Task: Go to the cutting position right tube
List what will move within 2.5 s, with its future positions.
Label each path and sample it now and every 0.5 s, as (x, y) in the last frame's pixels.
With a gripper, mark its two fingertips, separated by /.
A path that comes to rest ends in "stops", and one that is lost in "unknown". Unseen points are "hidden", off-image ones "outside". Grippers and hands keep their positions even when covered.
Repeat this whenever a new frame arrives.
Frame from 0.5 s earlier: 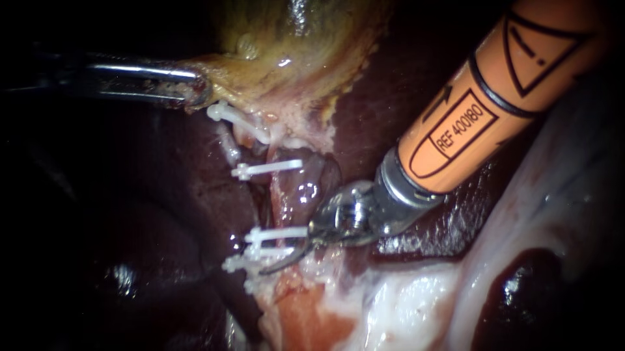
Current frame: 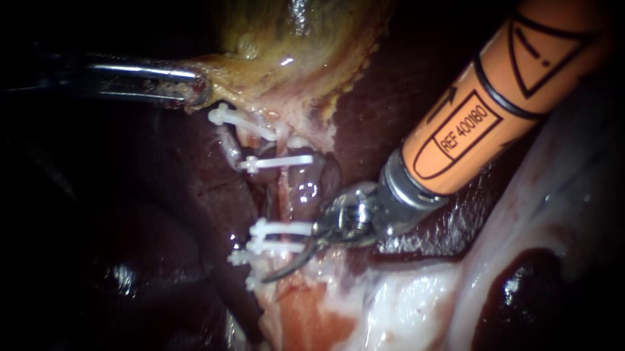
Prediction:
thin pink tube with white clips: (286, 200) (293, 199) (291, 199) (283, 201) (278, 205) (270, 208)
right gripper: (262, 282)/(273, 245) (290, 232)/(294, 185) (259, 216)/(262, 175) (230, 214)/(236, 176) (220, 224)/(223, 183) (203, 237)/(204, 194)

